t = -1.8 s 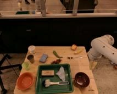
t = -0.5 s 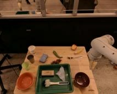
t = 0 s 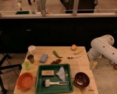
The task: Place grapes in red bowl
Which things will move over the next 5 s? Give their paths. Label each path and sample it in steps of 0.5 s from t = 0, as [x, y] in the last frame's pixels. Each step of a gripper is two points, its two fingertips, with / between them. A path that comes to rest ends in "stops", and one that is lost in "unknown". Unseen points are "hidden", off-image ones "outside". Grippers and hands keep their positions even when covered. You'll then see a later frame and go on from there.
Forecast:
robot's right gripper: [90, 68]/[87, 55] [90, 68]/[87, 55] [90, 68]/[87, 55] [88, 64]/[81, 52] [85, 64]/[76, 53] [85, 64]/[76, 53] [81, 63]/[72, 53] [75, 61]/[65, 53] [70, 61]/[59, 55] [68, 61]/[57, 56] [67, 61]/[56, 55]

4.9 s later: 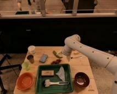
bunch of dark red grapes: [56, 62] [56, 62] [56, 62] [56, 62] [56, 62] [56, 62] [56, 60] [52, 58] [47, 56] [45, 58] [45, 58]
robot's right gripper: [68, 61]/[57, 55] [64, 60]/[53, 56] [62, 62]/[52, 58] [61, 63]/[51, 60] [59, 64]/[52, 62] [58, 61]/[56, 61] [57, 58]/[56, 58] [53, 55]/[53, 54] [47, 54]/[46, 53] [44, 55]/[44, 55] [44, 55]/[44, 55]

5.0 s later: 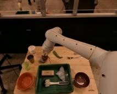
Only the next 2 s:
bunch of dark red grapes: [45, 58] [40, 59] [29, 66] [22, 75] [20, 80]
robot's right gripper: [44, 55]/[44, 55] [40, 57]/[39, 57] [28, 64]/[27, 64] [22, 73]/[21, 73] [19, 78]/[18, 78]

